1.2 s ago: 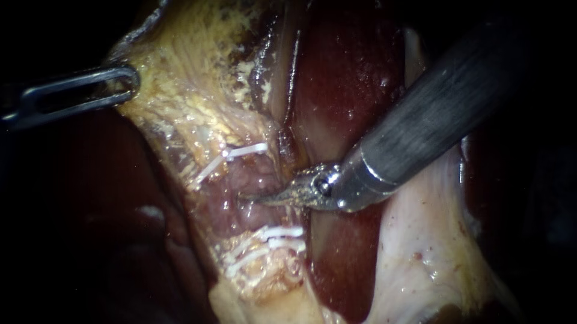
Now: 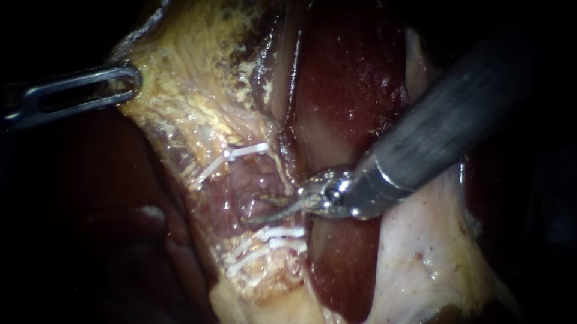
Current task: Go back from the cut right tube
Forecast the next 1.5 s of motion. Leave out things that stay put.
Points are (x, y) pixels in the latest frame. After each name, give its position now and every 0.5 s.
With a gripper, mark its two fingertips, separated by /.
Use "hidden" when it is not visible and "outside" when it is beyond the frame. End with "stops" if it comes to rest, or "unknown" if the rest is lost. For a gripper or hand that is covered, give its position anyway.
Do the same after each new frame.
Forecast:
yellowish gallbladder: (206, 79) (207, 79) (222, 79) (242, 81)
left gripper: (141, 79)/(137, 87) (142, 79)/(138, 87) (167, 86)/(164, 94) (204, 96)/(200, 105)
right gripper: (253, 195)/(244, 223) (301, 184)/(297, 224) (340, 161)/(345, 207) (345, 159)/(351, 206)

